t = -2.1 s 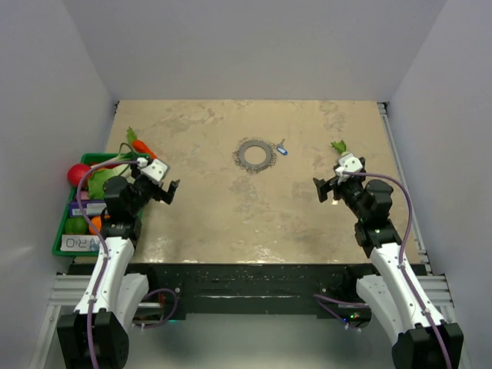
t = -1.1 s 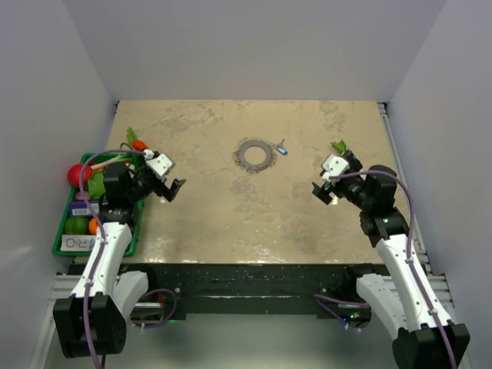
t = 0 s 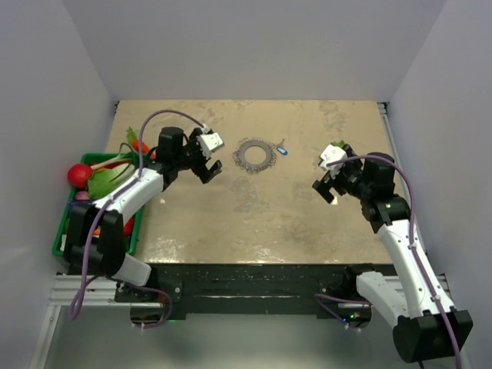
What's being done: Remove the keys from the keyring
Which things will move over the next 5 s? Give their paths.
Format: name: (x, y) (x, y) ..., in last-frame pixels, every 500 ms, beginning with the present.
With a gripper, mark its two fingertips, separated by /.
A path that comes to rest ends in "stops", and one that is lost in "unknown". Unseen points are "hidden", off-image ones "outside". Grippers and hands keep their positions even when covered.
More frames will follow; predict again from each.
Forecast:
robot's left gripper: (208, 149)/(221, 170) (222, 140)/(236, 158) (226, 140)/(242, 156) (227, 141)/(243, 154) (231, 140)/(244, 151) (235, 145)/(240, 149) (238, 149)/(239, 150) (238, 149)/(239, 150) (239, 152)/(240, 153) (240, 149)/(241, 150) (241, 144)/(242, 145)
robot's right gripper: (315, 183)/(334, 159) (316, 182)/(335, 159) (316, 183)/(335, 160) (316, 183)/(335, 160) (315, 183)/(334, 160) (315, 183)/(334, 160) (315, 183)/(334, 160) (315, 183)/(334, 160) (313, 181)/(334, 160) (310, 186)/(327, 162) (306, 186)/(321, 160)

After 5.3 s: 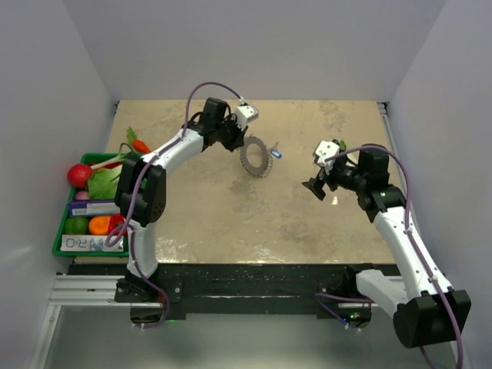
grey metal disc with small keyrings: (256, 156) (254, 161) (253, 167) (252, 175) (253, 183) (253, 184) (253, 186) (253, 189) (252, 191) stops
key with blue tag: (275, 151) (272, 159) (268, 167) hidden hidden (267, 187) (267, 188) hidden hidden (266, 195) (264, 194)
robot's left gripper: (243, 143)/(243, 144) (246, 148)/(247, 149) (247, 152)/(248, 152) (246, 164)/(246, 165) (247, 168)/(247, 169) (245, 172)/(245, 172) (246, 171)/(246, 172) (246, 173)/(246, 174) (246, 176)/(246, 176) stops
robot's right gripper: (303, 182)/(317, 157) (285, 177)/(297, 153) (282, 166)/(296, 143) (284, 177)/(295, 153) (276, 188)/(279, 168) (274, 186)/(276, 167) (271, 186)/(275, 167) (269, 188)/(272, 169) (267, 189)/(269, 169) (265, 195)/(264, 175) (264, 195)/(263, 180)

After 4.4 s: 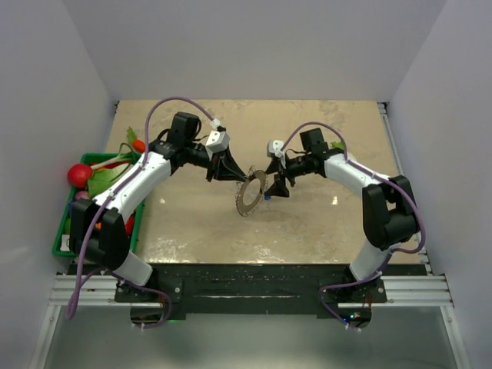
grey metal disc with small keyrings: (251, 191) (250, 192) (249, 192) (247, 192) (246, 191) (245, 190) (244, 189) (244, 189) (243, 188) (240, 187) (245, 186)
key with blue tag: (267, 195) (264, 194) (262, 193) (260, 191) (257, 192) (254, 193) (253, 191) (253, 191) (252, 190) (256, 188) (264, 181)
robot's left gripper: (246, 177)/(246, 178) (245, 177)/(245, 178) (245, 177)/(245, 178) (245, 177)/(245, 178) (244, 176)/(244, 177) (245, 174)/(245, 174) (246, 173)/(246, 173) (245, 172)/(245, 173) (245, 172)/(245, 173) (241, 168)/(240, 169) (235, 161)/(235, 165)
robot's right gripper: (265, 194)/(265, 174) (264, 194)/(264, 180) (264, 193)/(262, 182) (260, 186)/(259, 180) (260, 188)/(260, 178) (257, 191)/(258, 177) (251, 185)/(252, 180) (251, 186)/(253, 179) (252, 183)/(252, 183) (254, 182)/(254, 181) (262, 176)/(262, 176)

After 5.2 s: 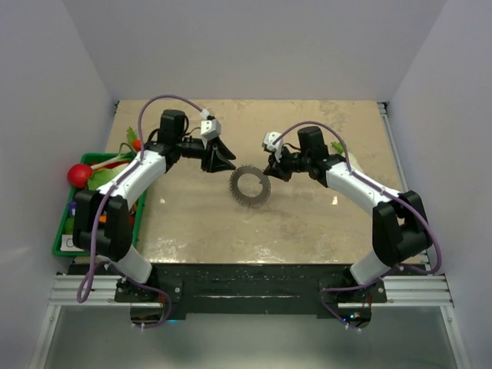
grey metal disc with small keyrings: (250, 185) (253, 191) (255, 196) (261, 199) (266, 201) (268, 201) (265, 199) (261, 197) (258, 196) stops
key with blue tag: (268, 176) hidden hidden hidden hidden hidden hidden hidden (261, 188) stops
robot's left gripper: (235, 158)/(236, 167) (249, 161)/(249, 181) (257, 170)/(257, 182) (261, 177)/(261, 185) (262, 182)/(262, 183) (262, 184)/(262, 184) (259, 187)/(259, 187) (258, 181)/(258, 181) stops
robot's right gripper: (264, 172)/(264, 172) (266, 176)/(266, 176) (263, 181)/(263, 181) (262, 182)/(262, 182) (262, 182)/(262, 182) (262, 182)/(262, 182) (267, 178)/(268, 167) (265, 191)/(265, 178) (262, 192)/(262, 178) (262, 193)/(261, 181) (262, 197)/(260, 187)

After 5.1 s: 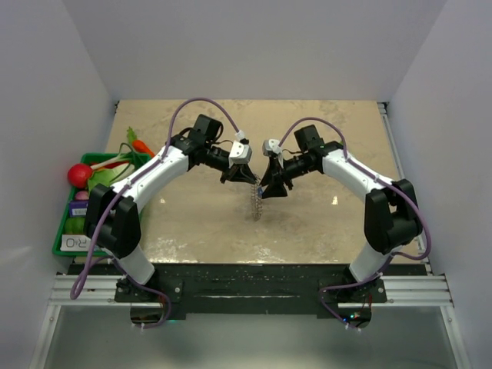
grey metal disc with small keyrings: (257, 198) (257, 197) (257, 196) (258, 196) (258, 196) (258, 197) (258, 195) (259, 191) (259, 191) (259, 190) (262, 188)
key with blue tag: (261, 191) (261, 191) (261, 190) (262, 190) (262, 190) (263, 191) (265, 188) (267, 183) (268, 178) hidden hidden
robot's left gripper: (256, 182)/(256, 182) (257, 180)/(257, 180) (257, 180)/(257, 180) (257, 180)/(257, 180) (257, 181)/(257, 181) (257, 181)/(257, 181) (257, 178)/(257, 178) (257, 174)/(257, 174) stops
robot's right gripper: (262, 196)/(260, 186) (264, 200)/(261, 190) (261, 197)/(259, 186) (260, 196)/(259, 191) (260, 197)/(258, 192) (258, 192)/(258, 191) (261, 186)/(261, 186) (263, 180)/(263, 179) (265, 175)/(265, 174) (265, 173)/(265, 172) (267, 170)/(267, 169)

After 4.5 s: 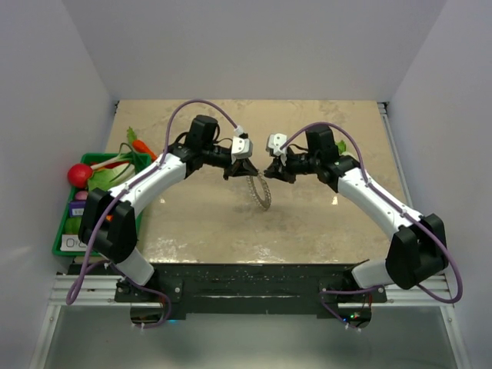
grey metal disc with small keyrings: (259, 190) (262, 188) (265, 182) (265, 180) (264, 184) stops
robot's left gripper: (258, 174)/(258, 174) (258, 170)/(257, 180) (258, 169)/(257, 180) (259, 167)/(259, 176) (257, 159)/(259, 167) (262, 170)/(262, 174) (266, 172)/(266, 175) stops
robot's right gripper: (265, 173)/(265, 172) (267, 170)/(267, 169) (267, 164)/(267, 163) (268, 163)/(268, 162) (267, 167)/(267, 166) stops

